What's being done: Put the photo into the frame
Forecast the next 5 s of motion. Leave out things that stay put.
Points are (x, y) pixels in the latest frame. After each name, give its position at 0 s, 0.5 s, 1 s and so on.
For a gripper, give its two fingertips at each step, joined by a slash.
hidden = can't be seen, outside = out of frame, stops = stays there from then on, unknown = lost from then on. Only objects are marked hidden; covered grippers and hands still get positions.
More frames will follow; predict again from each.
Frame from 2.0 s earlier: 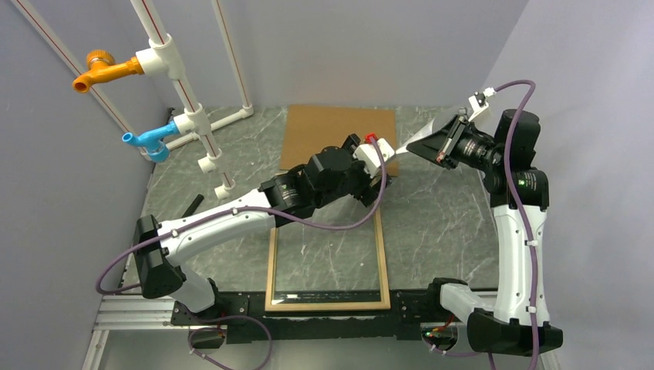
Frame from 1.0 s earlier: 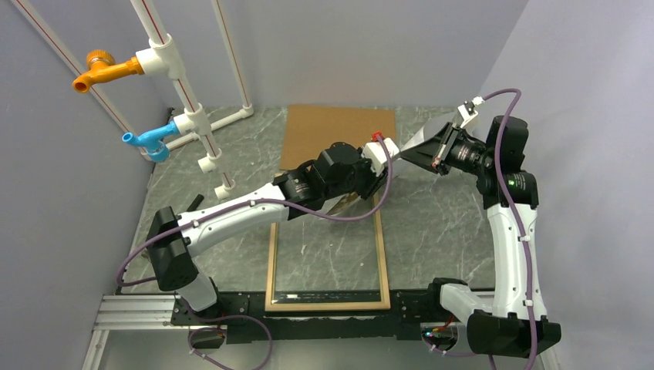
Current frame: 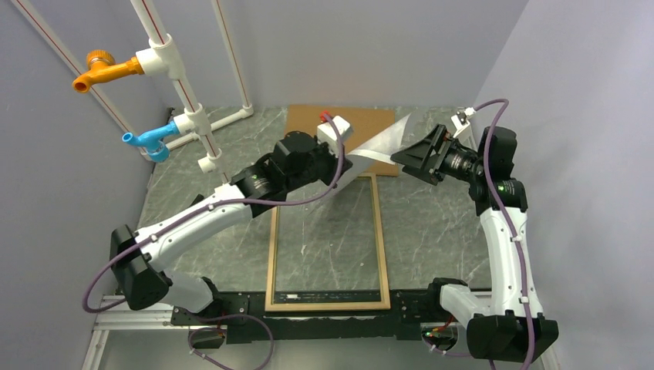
white photo sheet: (350, 170) (341, 176) (331, 182) (319, 199) (336, 198) (321, 198) (320, 206) (327, 211) (334, 212) (331, 198) (336, 183)
robot's left gripper: (353, 164)/(353, 164) (329, 170)/(329, 170) (312, 183)/(312, 183) (308, 193)/(308, 193) (307, 203)/(307, 203) (300, 202)/(300, 202) (301, 210)/(301, 210) (297, 226)/(297, 226) (299, 226)/(299, 226) (295, 211)/(295, 211) (293, 204)/(293, 204)
robot's right gripper: (393, 155)/(404, 167) (389, 168)/(400, 177) (387, 174)/(397, 178) (386, 180)/(389, 181) (388, 180)/(387, 177) (395, 183)/(386, 177) (392, 179)/(388, 171) (388, 184)/(389, 178) (398, 187)/(388, 179) (397, 200)/(390, 188) (394, 195)/(391, 185)

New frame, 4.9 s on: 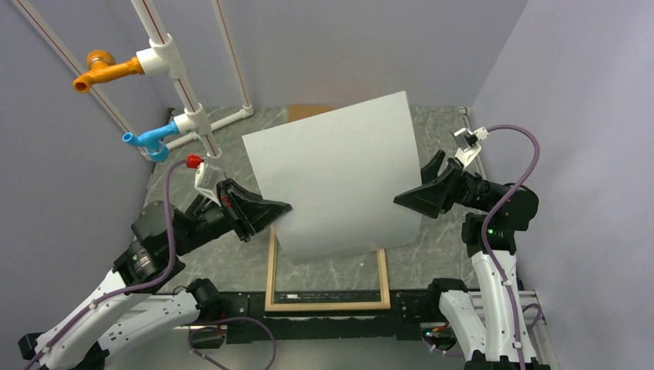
white photo sheet: (336, 182) (337, 194) (332, 191) (332, 188) (340, 185) (357, 192) (362, 205) (357, 210) (336, 207) (328, 233) (326, 240)
robot's left gripper: (291, 203)/(291, 203) (289, 204)/(289, 204) (283, 200)/(283, 200) (274, 192)/(285, 203) (271, 196)/(290, 207) (265, 216)/(293, 220) (263, 235)/(293, 239) (245, 244)/(274, 242) stops
robot's right gripper: (394, 195)/(392, 184) (392, 192)/(391, 186) (391, 195)/(389, 189) (389, 191)/(389, 191) (387, 187)/(387, 186) (386, 181)/(386, 181) (386, 183)/(386, 183) (359, 189)/(359, 189) (351, 189)/(351, 189) (355, 221)/(355, 222) (358, 230)/(358, 230)

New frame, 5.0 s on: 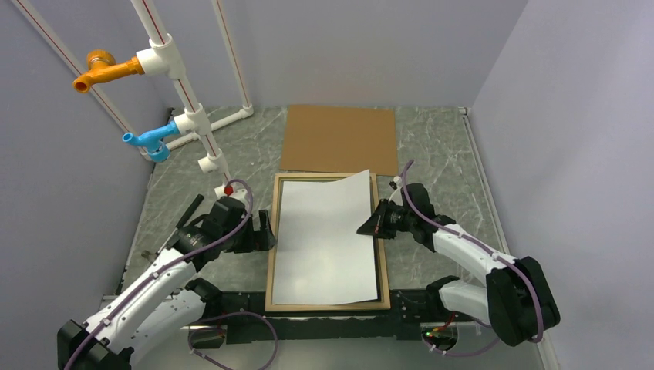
robot's left gripper: (248, 244)/(275, 242) (248, 245)/(276, 243) (248, 246)/(276, 244) (249, 246)/(276, 244) (248, 246)/(276, 244) (251, 240)/(278, 242) (260, 233)/(285, 238) (265, 229)/(289, 234) (266, 229)/(289, 233) (267, 229)/(290, 234) (284, 201)/(308, 208)
robot's right gripper: (358, 230)/(358, 231) (357, 229)/(357, 229) (357, 233)/(357, 233) (354, 231)/(362, 235) (356, 225)/(377, 233) (359, 219)/(383, 226) (371, 157)/(397, 165) (420, 85)/(442, 91) (387, 74)/(403, 88) (386, 97)/(402, 108) (389, 141)/(413, 156)

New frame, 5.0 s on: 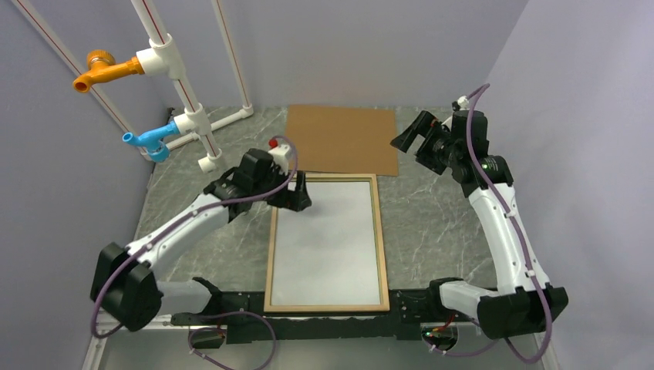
brown backing board: (339, 140) (339, 140) (339, 140) (341, 140) (345, 139) (349, 145) (352, 151) (351, 170) (348, 186) (345, 189) (343, 190)
robot's left gripper: (286, 196)/(310, 203) (300, 160)/(326, 165) (270, 160)/(295, 160) (277, 163)/(301, 161) (288, 163)/(308, 159) (293, 161)/(313, 158) (292, 150)/(312, 148) (288, 193)/(313, 197) (304, 229)/(330, 238) (305, 234)/(333, 245) (301, 239)/(329, 248)
robot's right gripper: (392, 142)/(416, 157) (398, 150)/(421, 166) (399, 164)/(419, 180) (392, 153)/(409, 168) (388, 150)/(403, 166) (396, 138)/(410, 154) (399, 145)/(414, 161) (398, 194)/(417, 209) (392, 189)/(410, 205) (397, 188)/(417, 204) (396, 218)/(414, 237)

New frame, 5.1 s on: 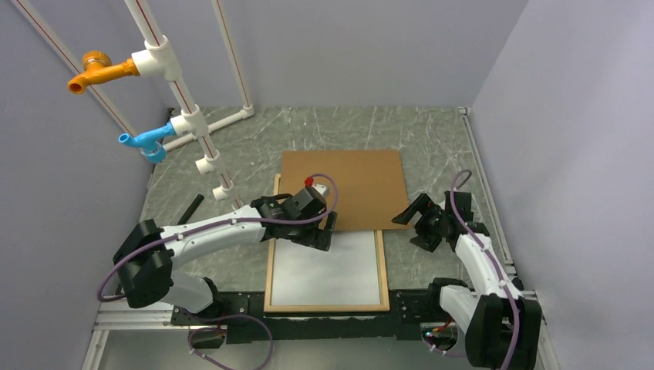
brown backing board: (343, 190) (343, 189) (343, 187) (345, 181) (350, 174) (353, 168) (352, 170) (351, 168) (355, 153) (358, 140) (361, 142)
robot's left gripper: (301, 238)/(329, 246) (305, 230)/(332, 237) (306, 227)/(333, 232) (305, 225)/(332, 230) (302, 204)/(329, 218) (306, 198)/(328, 220) (298, 203)/(315, 221) (295, 203)/(297, 206) (297, 199)/(297, 199) (319, 194)/(319, 194) (320, 196)/(320, 196)
robot's right gripper: (394, 219)/(411, 239) (389, 213)/(395, 234) (389, 212)/(391, 223) (395, 203)/(396, 205) (401, 188)/(401, 189) (402, 178)/(402, 178) (400, 176)/(400, 177) (398, 175)/(398, 176) (397, 159)/(402, 179) (393, 158)/(401, 177) (381, 141)/(389, 159)

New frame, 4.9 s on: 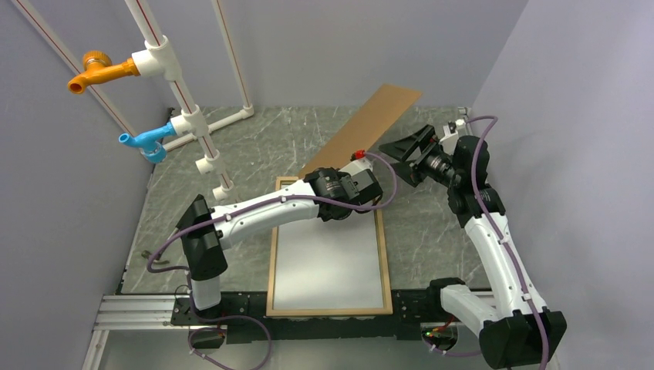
brown backing board: (361, 142) (362, 143) (360, 149) (353, 154) (347, 155) (339, 164) (319, 196) (294, 217) (286, 228) stops
robot's left gripper: (320, 196)/(320, 196) (320, 197)/(320, 197) (320, 198)/(320, 198) (311, 197)/(333, 218) (306, 184)/(337, 204) (280, 191)/(313, 208) (273, 223)/(303, 236) (259, 247)/(282, 251) (258, 253)/(280, 255) stops
robot's right gripper: (381, 146)/(389, 164) (368, 139)/(377, 153) (364, 138)/(368, 144) (366, 152)/(366, 153) (374, 148)/(374, 148) (364, 157)/(364, 157) (343, 200)/(343, 200) (323, 208)/(324, 208) (311, 211)/(329, 218) (322, 225)/(343, 233) (333, 222)/(345, 232)

